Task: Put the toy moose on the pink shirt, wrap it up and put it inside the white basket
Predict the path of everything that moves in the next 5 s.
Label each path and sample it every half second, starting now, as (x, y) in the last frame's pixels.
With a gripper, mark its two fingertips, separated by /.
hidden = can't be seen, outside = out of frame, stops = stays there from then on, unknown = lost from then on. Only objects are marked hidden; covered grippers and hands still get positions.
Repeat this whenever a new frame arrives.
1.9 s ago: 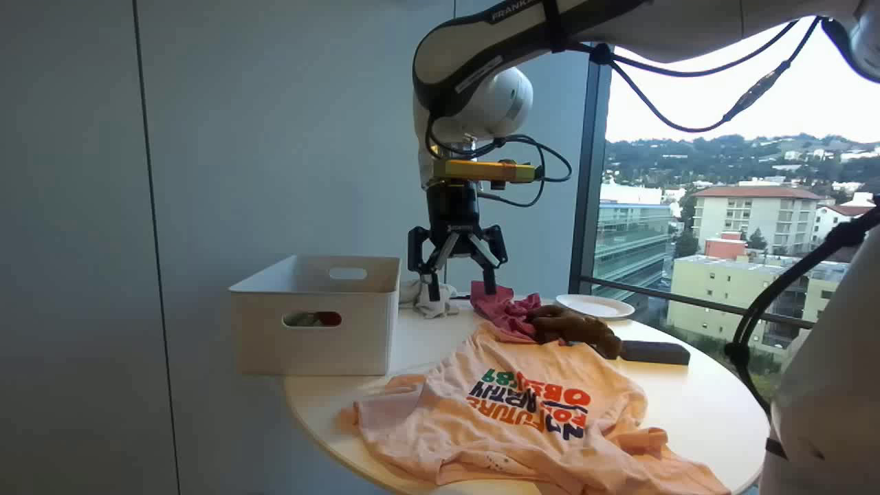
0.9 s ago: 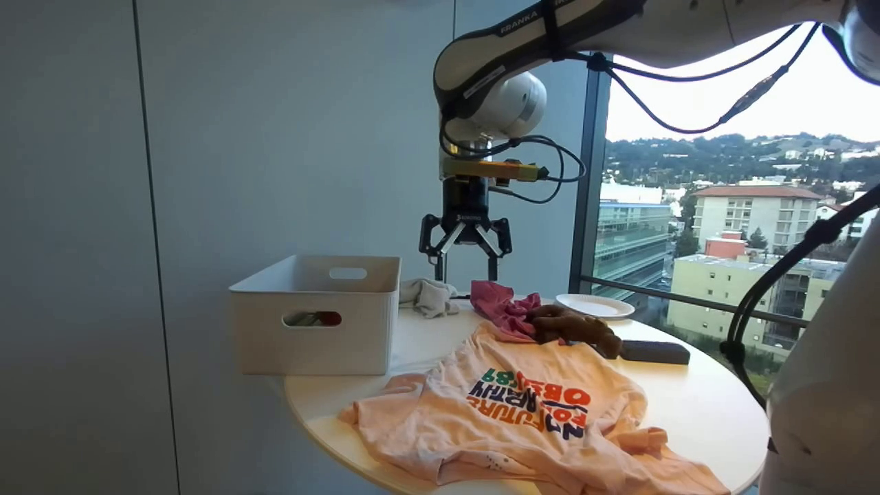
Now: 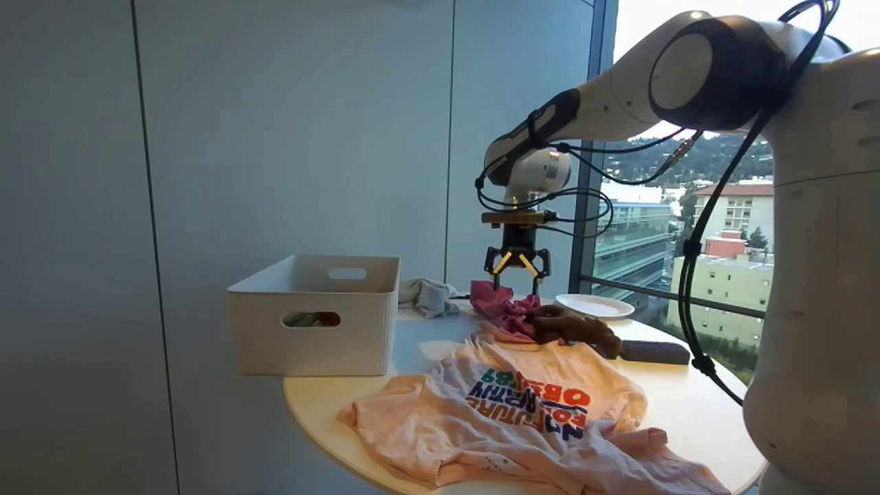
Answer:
brown toy moose: (573, 329) (573, 329) (568, 329) (554, 314) (513, 269) (509, 284) (536, 323) (566, 363) (567, 383) stops
gripper: (535, 295)/(499, 292) (565, 315)/(535, 311) (559, 332)/(541, 328) (544, 319)/(539, 318) (507, 261)/(503, 260) (499, 267)/(494, 267) (538, 298)/(532, 299) (557, 322)/(545, 325) (571, 316)/(528, 328) (573, 315)/(526, 329) (562, 351)/(510, 376)

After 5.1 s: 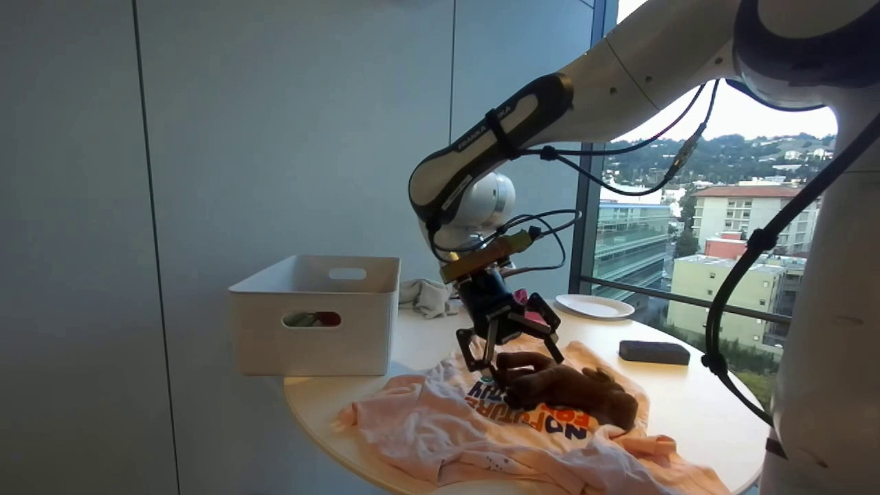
brown toy moose: (567, 388) (567, 388) (567, 388) (566, 387) (558, 386) (539, 385) (530, 384) (530, 382) (532, 381) (542, 385) (550, 388)
gripper: (560, 361)/(508, 388) (558, 376)/(509, 410) (539, 373)/(494, 406) (452, 401)/(405, 441) (416, 400)/(393, 430) (393, 404)/(389, 409) (401, 335)/(400, 335) (459, 295)/(458, 296) (520, 314)/(519, 315) (562, 359)/(558, 362) (567, 335)/(540, 349)

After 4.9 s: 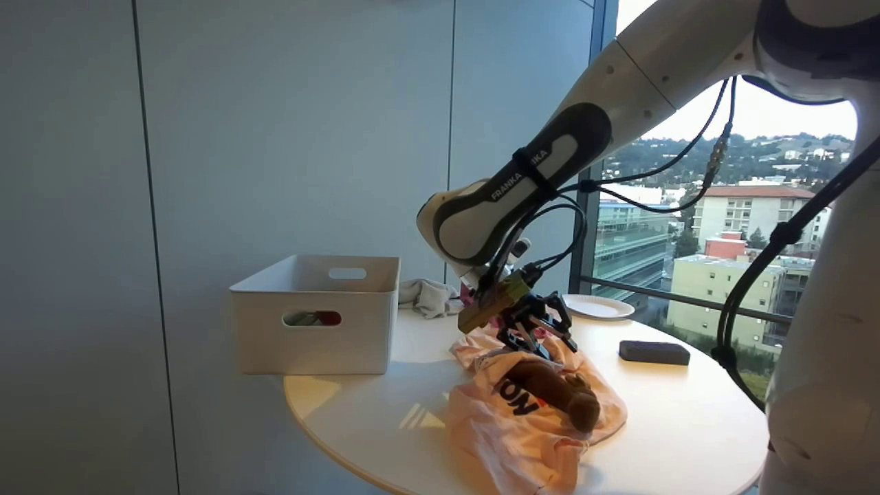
brown toy moose: (550, 388) (551, 388) (551, 388) (549, 391) (549, 393) (550, 394) (550, 395) (540, 395) (533, 395) (549, 391) (565, 386)
gripper: (573, 348)/(552, 360) (553, 303)/(507, 320) (556, 311)/(511, 329) (545, 354)/(500, 379) (549, 372)/(505, 399) (539, 356)/(498, 394) (499, 400)/(467, 440) (482, 411)/(462, 443) (470, 429)/(466, 440) (499, 429)/(499, 433) (522, 388)/(522, 392)

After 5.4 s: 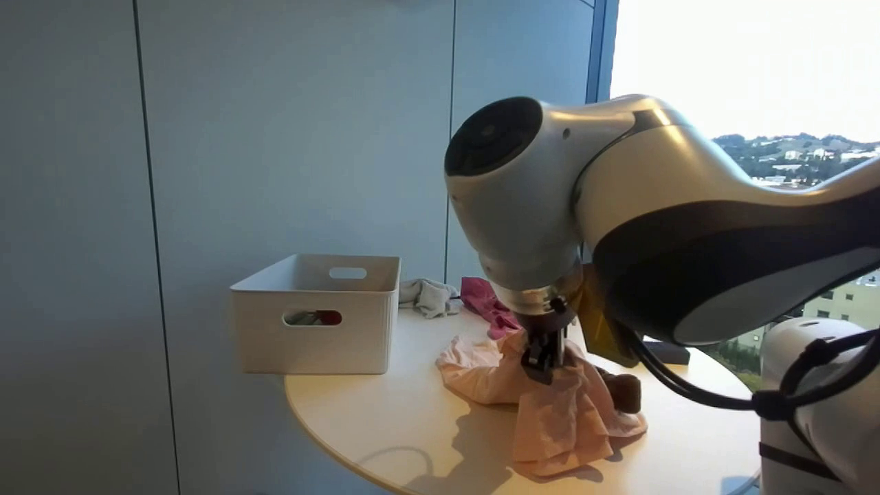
peach-pink printed shirt: (547, 396) (556, 369) (559, 373) stops
gripper: (554, 343)/(552, 348) (575, 305)/(572, 308) (582, 327)/(579, 329) (619, 349)/(598, 359) (620, 348)/(597, 360) (623, 334)/(588, 349) (625, 273)/(577, 285) (630, 268)/(580, 282) (626, 278)/(583, 301) (602, 285)/(563, 308) (536, 306)/(503, 325)

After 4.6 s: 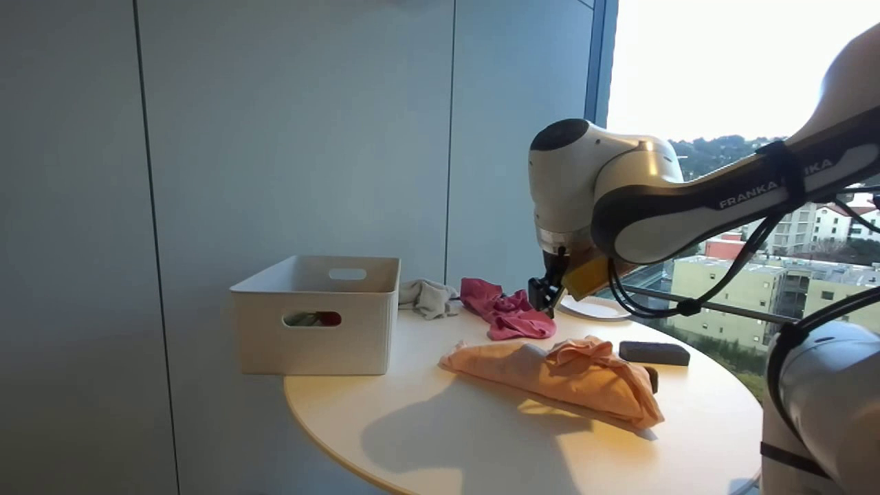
brown toy moose: (580, 375) (580, 375) (580, 375) (605, 380) (625, 387) hidden hidden hidden hidden hidden hidden
peach-pink printed shirt: (561, 378) (561, 378) (561, 378) (590, 383) (608, 390) (593, 382) (566, 357) (543, 331) (496, 285) (416, 247) (346, 238)
gripper: (587, 290)/(549, 312) (531, 310)/(500, 329) (525, 343)/(502, 359) (573, 384)/(554, 405) (592, 405)/(585, 419) (591, 401)/(591, 404) (564, 359)/(566, 363) (547, 307)/(548, 312) (506, 249)/(506, 253) (433, 207)/(433, 212) (348, 194)/(349, 199)

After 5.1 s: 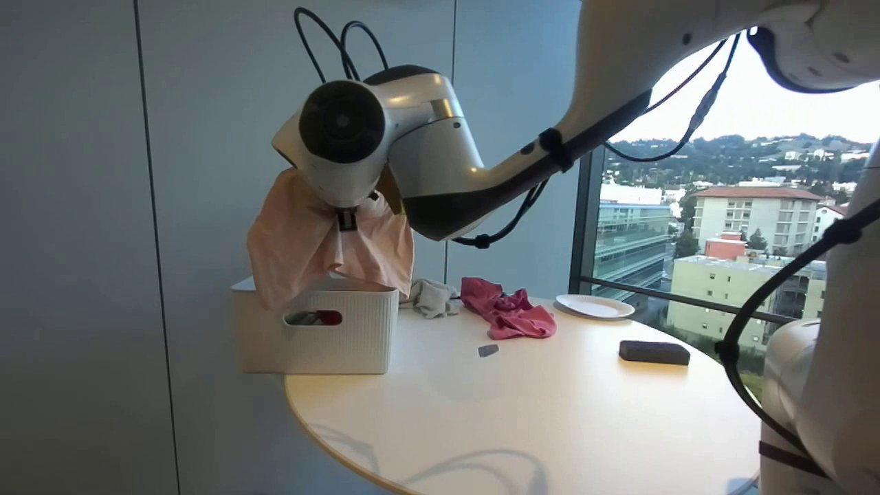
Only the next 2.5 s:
peach-pink printed shirt: (330, 239) (351, 270) (348, 300) (345, 312) stops
gripper: (341, 195)/(342, 200) (359, 232)/(359, 235) (352, 271)/(353, 279) (334, 251)/(339, 280) (364, 223)/(362, 264) (462, 253)/(449, 290)

